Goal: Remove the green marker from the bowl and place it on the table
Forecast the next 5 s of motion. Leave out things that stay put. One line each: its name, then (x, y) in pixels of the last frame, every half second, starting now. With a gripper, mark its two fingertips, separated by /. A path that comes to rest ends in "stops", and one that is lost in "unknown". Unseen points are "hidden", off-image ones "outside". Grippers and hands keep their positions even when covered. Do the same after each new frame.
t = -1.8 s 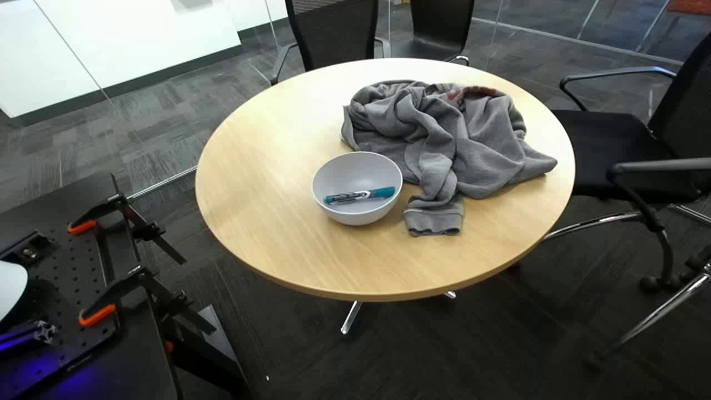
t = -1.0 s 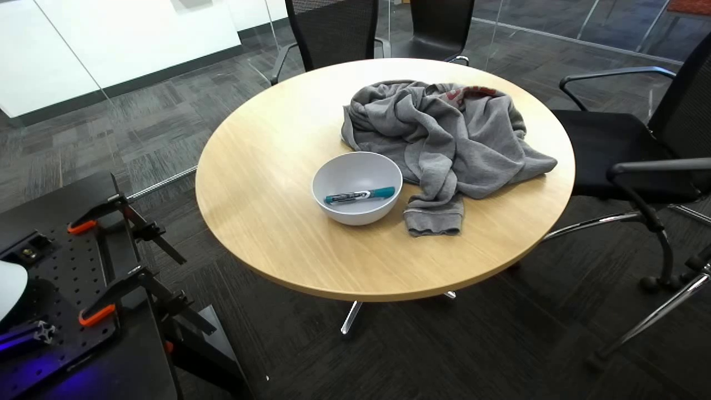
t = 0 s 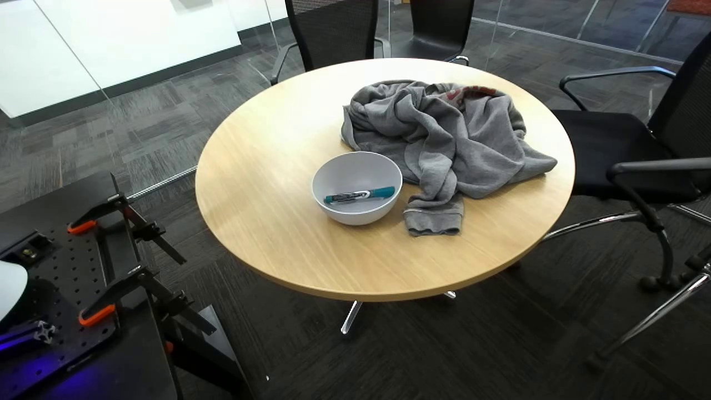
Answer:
gripper: outside (334, 1)/outside (333, 64)/(322, 43) (328, 119)/(324, 90) (325, 166)/(324, 136) (327, 167)/(325, 136) (334, 172)/(332, 142) (350, 191)/(346, 160) (360, 204)/(355, 174) (371, 210)/(365, 180) (377, 210)/(373, 188)

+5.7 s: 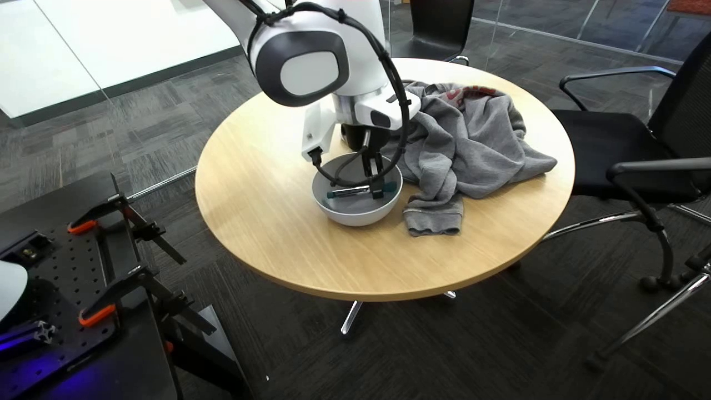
green marker: (362, 191) (347, 159) (332, 118) (308, 91) (292, 86) (297, 101) (302, 112) (308, 116) (319, 122) stops
gripper: (379, 197)/(377, 191) (368, 166)/(366, 160) (355, 121)/(352, 117) (326, 89)/(321, 88) (307, 84)/(301, 84) (308, 100)/(302, 100) (313, 110)/(307, 110) (314, 112)/(307, 112) (322, 107)/(300, 108) (325, 89)/(298, 91) (311, 73)/(284, 74)

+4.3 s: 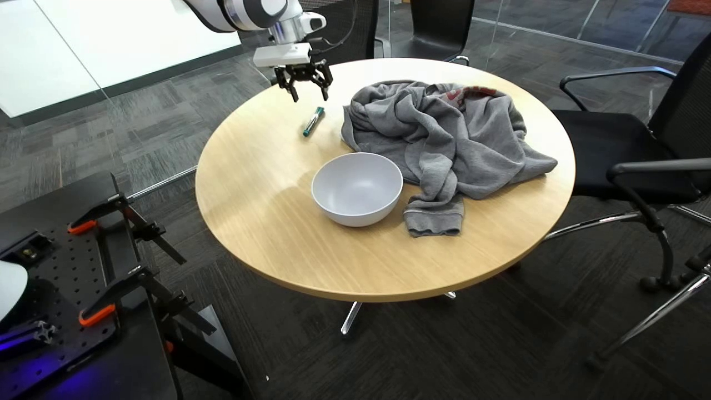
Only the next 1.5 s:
gripper: (325, 99)/(298, 101) (321, 79)/(293, 81) (298, 68)/(273, 68) (280, 64)/(258, 62)

